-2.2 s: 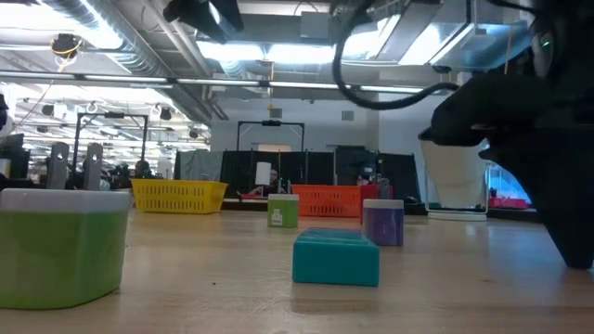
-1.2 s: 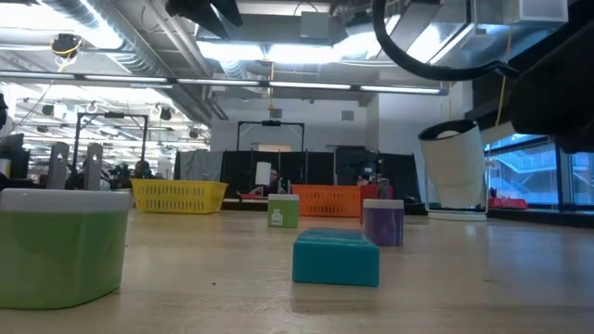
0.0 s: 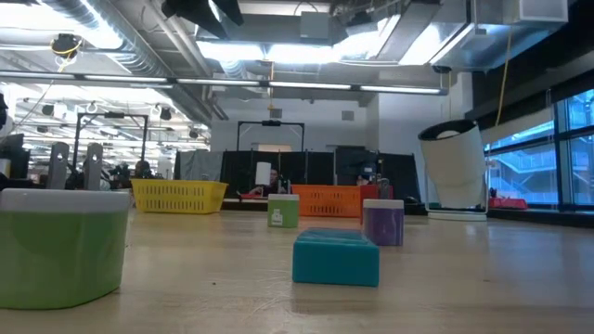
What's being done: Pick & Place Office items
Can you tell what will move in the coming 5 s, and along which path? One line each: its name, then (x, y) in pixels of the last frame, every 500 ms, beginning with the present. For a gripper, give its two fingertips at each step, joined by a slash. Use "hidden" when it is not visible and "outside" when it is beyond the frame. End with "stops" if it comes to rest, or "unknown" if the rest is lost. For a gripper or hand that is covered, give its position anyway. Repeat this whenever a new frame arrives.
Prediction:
blue box: hidden hidden (506, 85) hidden hidden (306, 63) (309, 116) (314, 164) (316, 173) hidden hidden
robot's left gripper: (225, 38)/(241, 25) (225, 38)/(242, 25) (223, 37)/(240, 28) (222, 35)/(238, 30) (218, 31)/(232, 33) (213, 43)/(226, 43) (206, 41)/(221, 44) (197, 50)/(214, 55) (196, 55)/(213, 59) (201, 60)/(218, 61) (220, 73)/(230, 69)
robot's right gripper: outside outside (429, 51)/(436, 58) outside outside (311, 17)/(315, 22) (301, 123)/(305, 126) (309, 170)/(313, 172) (310, 179)/(316, 181) (314, 158)/(327, 165) (333, 120)/(346, 133)

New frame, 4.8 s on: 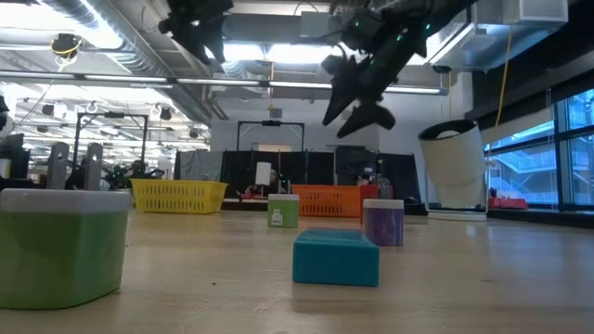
green pencil sharpener with label: (283, 210) (283, 210) (283, 210) (283, 210) (283, 210) (283, 210) (283, 210) (283, 210) (286, 203) (294, 158) (291, 67)
robot's left gripper: (208, 64)/(223, 62) (235, 101)/(240, 99) (261, 154)/(251, 155) (278, 147)/(278, 146) (246, 155)/(239, 152) (263, 156)/(253, 158) (271, 187)/(262, 187) (292, 201)/(280, 204) (294, 206)/(285, 207) (305, 155)/(302, 155) (297, 49)/(300, 41)
robot's right gripper: (324, 127)/(337, 138) (353, 126)/(365, 137) (407, 146)/(415, 148) (425, 148)/(427, 146) (419, 148)/(429, 146) (417, 148)/(427, 146) (415, 148)/(425, 146) (412, 148)/(423, 146) (412, 147)/(422, 146) (412, 148)/(421, 146) (372, 139)/(385, 140)

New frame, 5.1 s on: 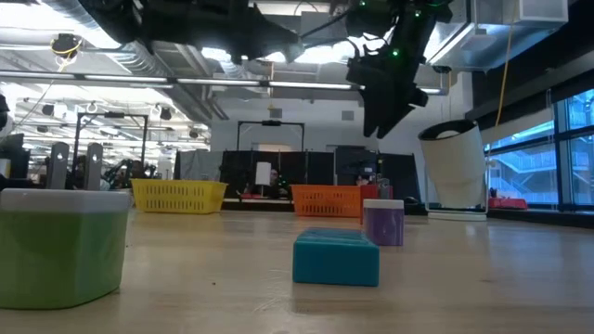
green pencil sharpener with label: (291, 48) (238, 104) (195, 152) (188, 172) hidden hidden hidden hidden hidden hidden hidden
red box: (371, 204) (371, 204) (371, 204) (371, 204) (371, 204) (371, 204) (371, 204) (368, 204) (364, 204) (351, 200) (314, 143)
robot's left gripper: (293, 45)/(297, 39) (245, 94)/(256, 91) (185, 157)/(199, 157) (182, 174)/(196, 174) (189, 180)/(204, 179) (200, 163)/(216, 158) (219, 106)/(231, 92) (223, 86)/(234, 69) stops
robot's right gripper: (367, 137)/(380, 139) (361, 134)/(373, 136) (355, 131)/(368, 134) (352, 130)/(365, 133) (352, 130)/(365, 133) (384, 136)/(387, 143) (390, 139)/(369, 142) (388, 186)/(366, 183) (378, 197)/(357, 194) (368, 204)/(357, 202) (311, 162)/(311, 163)

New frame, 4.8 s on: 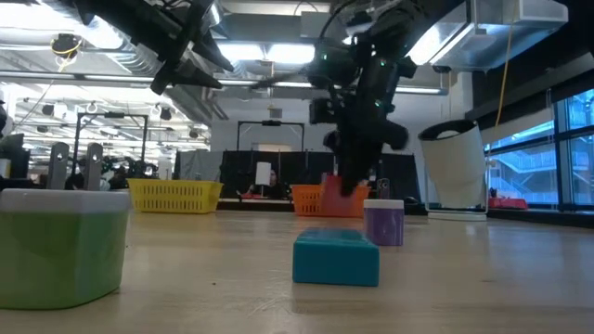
red box: (338, 195) (278, 66) (283, 9) (283, 5) (283, 6) (278, 26) (274, 46) (251, 105) (195, 157) (186, 175) (182, 178)
robot's left gripper: (222, 86)/(233, 71) (221, 84)/(232, 72) (244, 14)/outside outside (274, 4)/outside outside outside (251, 95)/(259, 90) (197, 149)/(205, 150) (185, 167)/(196, 168) (221, 123)/(235, 116)
robot's right gripper: (344, 195)/(339, 194) (279, 70)/(282, 77) (285, 9)/(288, 19) outside/(286, 11) outside/(285, 2) outside outside/(287, 12) (322, 25)/(327, 55) (323, 30)/(329, 58) (323, 33)/(329, 59) (326, 37)/(332, 63)

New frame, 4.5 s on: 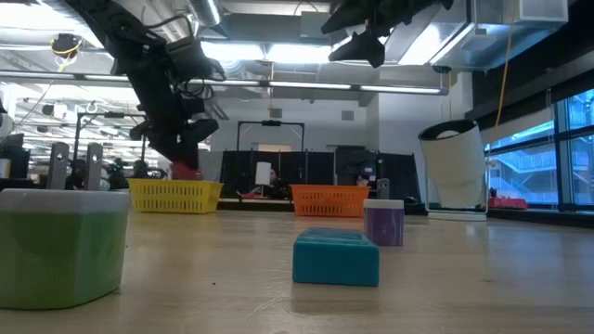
red box: (186, 175) (182, 178) (178, 181) (175, 184) (175, 184) (175, 184) (175, 184) (175, 184) hidden hidden hidden
green pencil sharpener: (61, 243) (61, 243) (61, 243) (61, 243) (61, 243) (61, 243) (61, 243) (64, 243) (142, 187) (191, 154) (230, 130)
robot's left gripper: (185, 167)/(196, 168) (221, 123)/(235, 116) (258, 56)/(262, 26) (176, 71)/(169, 28) (41, 168)/outside (83, 232)/outside (117, 222)/outside (146, 228)/(28, 215) (153, 208)/(96, 197) (273, 93)/(264, 89) (296, 91)/(303, 90)
robot's right gripper: (323, 33)/(329, 59) (326, 37)/(332, 63) (334, 47)/(339, 72) (340, 53)/(344, 77) (338, 57)/(347, 81) (337, 58)/(347, 82) (337, 58)/(347, 81) (338, 57)/(347, 81) (341, 60)/(350, 83) (342, 60)/(349, 83) (350, 85)/(357, 89)

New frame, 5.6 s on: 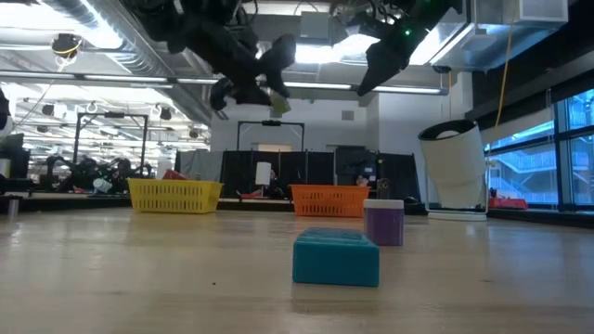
green pencil sharpener: (277, 101) (227, 156) (206, 176) (205, 187) stops
purple pencil sharpener: (383, 221) (383, 221) (383, 221) (383, 221) (383, 221) (383, 221) (383, 221) (383, 221) (383, 221) (371, 219) (337, 168)
robot's left gripper: (278, 100)/(289, 93) (229, 152)/(241, 150) (202, 174)/(215, 172) (211, 166)/(230, 161) (238, 138)/(253, 128) (232, 142)/(244, 133) (232, 142)/(249, 131) (234, 136)/(253, 121) (236, 132)/(255, 116) stops
robot's right gripper: (359, 96)/(366, 92) (358, 95)/(366, 91) (357, 93)/(367, 93) (350, 87)/(359, 93) (355, 82)/(366, 100) (418, 136)/(396, 155) (448, 164)/(406, 178) (439, 178)/(382, 181) (408, 220)/(356, 213) (383, 223)/(359, 218) (349, 183)/(342, 186)

